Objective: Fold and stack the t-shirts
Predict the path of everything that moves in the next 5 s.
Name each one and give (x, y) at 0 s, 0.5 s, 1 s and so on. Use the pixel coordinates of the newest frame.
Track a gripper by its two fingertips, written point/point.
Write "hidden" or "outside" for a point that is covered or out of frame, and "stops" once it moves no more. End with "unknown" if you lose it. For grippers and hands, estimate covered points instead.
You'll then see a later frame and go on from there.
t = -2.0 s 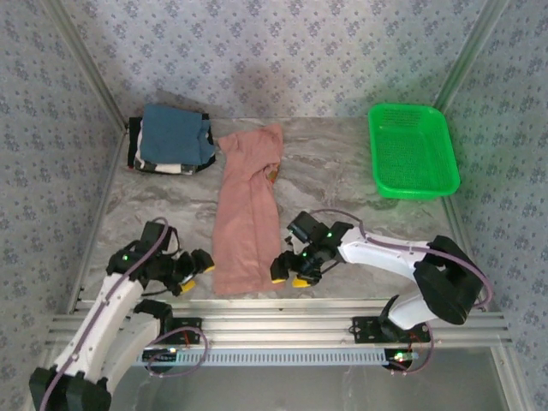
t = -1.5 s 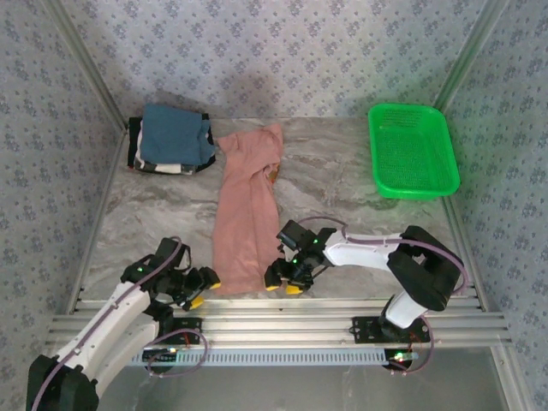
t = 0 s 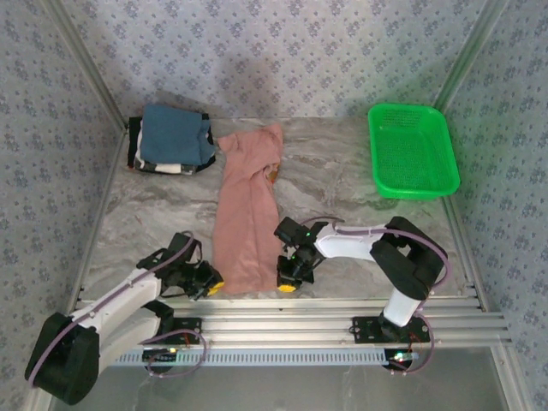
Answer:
pink t-shirt: (248, 212) (247, 212) (249, 217) (251, 214) (251, 206) (251, 200) (251, 196) stops
robot's left gripper: (219, 286)/(222, 284) (215, 284)/(215, 284) (215, 287)/(215, 287) (218, 283)/(218, 283) (215, 251)/(215, 251) (217, 220)/(217, 220) (219, 208)/(219, 208) (216, 191)/(225, 181) (204, 214)/(217, 200) (207, 256)/(218, 241) (213, 249)/(222, 235)
robot's right gripper: (281, 289)/(283, 289) (275, 278)/(276, 279) (281, 292)/(282, 292) (283, 285)/(283, 285) (285, 247)/(286, 247) (280, 226)/(281, 226) (283, 216)/(283, 217) (279, 194)/(288, 201) (281, 227)/(295, 234) (277, 247)/(291, 253) (266, 235)/(278, 241)

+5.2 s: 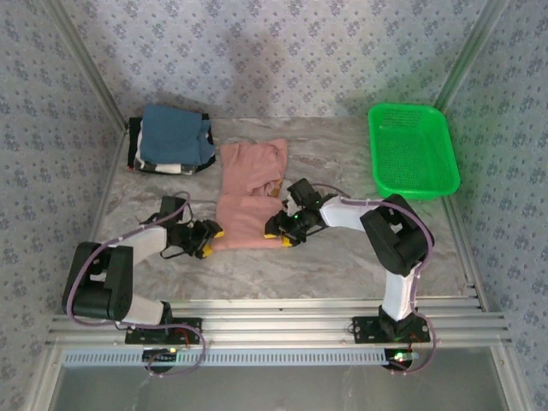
pink t-shirt: (251, 194) (251, 194) (257, 225) (260, 234) (262, 225) (264, 216) (264, 212) (263, 211) (262, 209) (262, 208) (264, 206)
robot's left gripper: (215, 247)/(223, 234) (220, 233)/(221, 233) (215, 265)/(215, 265) (217, 248)/(217, 248) (224, 209)/(224, 209) (228, 196)/(228, 196) (230, 184)/(230, 183) (219, 169)/(232, 153) (229, 201)/(246, 188) (239, 226)/(255, 216) (234, 236)/(245, 231)
robot's right gripper: (266, 236)/(277, 242) (269, 235)/(270, 236) (274, 278)/(275, 278) (281, 260)/(281, 260) (288, 226)/(289, 227) (290, 208)/(290, 209) (293, 192)/(297, 198) (296, 175)/(304, 183) (286, 195)/(296, 200) (283, 191)/(291, 195) (290, 179)/(290, 180)

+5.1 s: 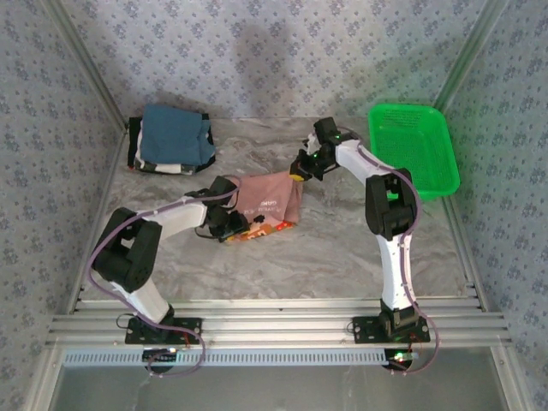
robot's left gripper: (233, 237)/(244, 231) (237, 234)/(254, 228) (246, 224)/(260, 218) (243, 232)/(256, 227) (242, 236)/(254, 232) (242, 237)/(253, 233) (244, 237)/(261, 232) (227, 212)/(245, 202) (225, 212)/(243, 200) (229, 212)/(248, 200) (236, 208)/(252, 201)
robot's right gripper: (290, 176)/(291, 176) (295, 178)/(303, 184) (285, 194)/(292, 199) (286, 206)/(293, 210) (285, 210)/(290, 213) (302, 210)/(303, 211) (301, 207)/(310, 211) (286, 204)/(297, 211) (282, 211)/(293, 219) stops

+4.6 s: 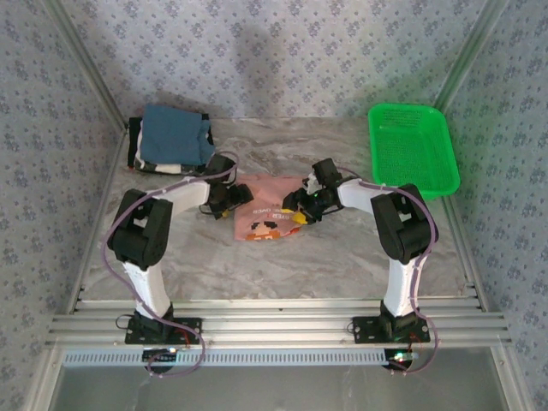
pink t-shirt: (269, 206) (264, 199) (258, 191) (251, 181) (237, 162) (223, 143) (203, 134) (189, 128) (178, 125) (174, 131) (172, 130)
robot's left gripper: (230, 212)/(249, 201) (243, 204)/(257, 198) (266, 197)/(267, 197) (246, 159)/(247, 160) (239, 140)/(240, 141) (224, 124)/(225, 124) (205, 116)/(206, 117) (180, 109)/(181, 109) (154, 106)/(155, 106) (145, 127)/(154, 123) (103, 135)/(122, 115)
robot's right gripper: (283, 211)/(293, 219) (282, 211)/(293, 219) (284, 207)/(297, 217) (290, 185)/(307, 195) (298, 193)/(316, 205) (304, 194)/(321, 206) (304, 195)/(321, 208) (302, 196)/(319, 209) (296, 192)/(314, 206) (291, 197)/(310, 210) (296, 199)/(317, 211)

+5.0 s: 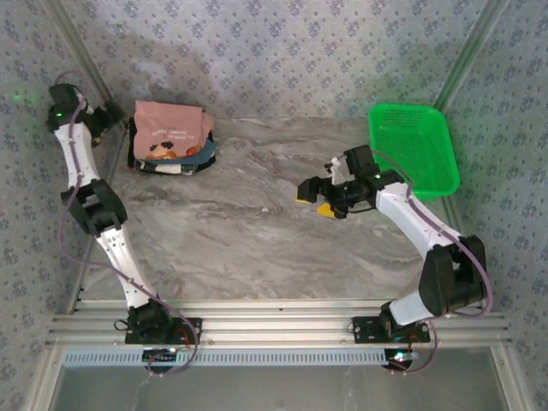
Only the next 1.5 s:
robot's left gripper: (102, 134)/(121, 115) (108, 160)/(130, 139) (142, 226)/(169, 213) (154, 206)/(182, 201)
robot's right gripper: (297, 199)/(317, 211) (341, 193)/(364, 203) (378, 210)/(407, 218) (369, 198)/(397, 202)

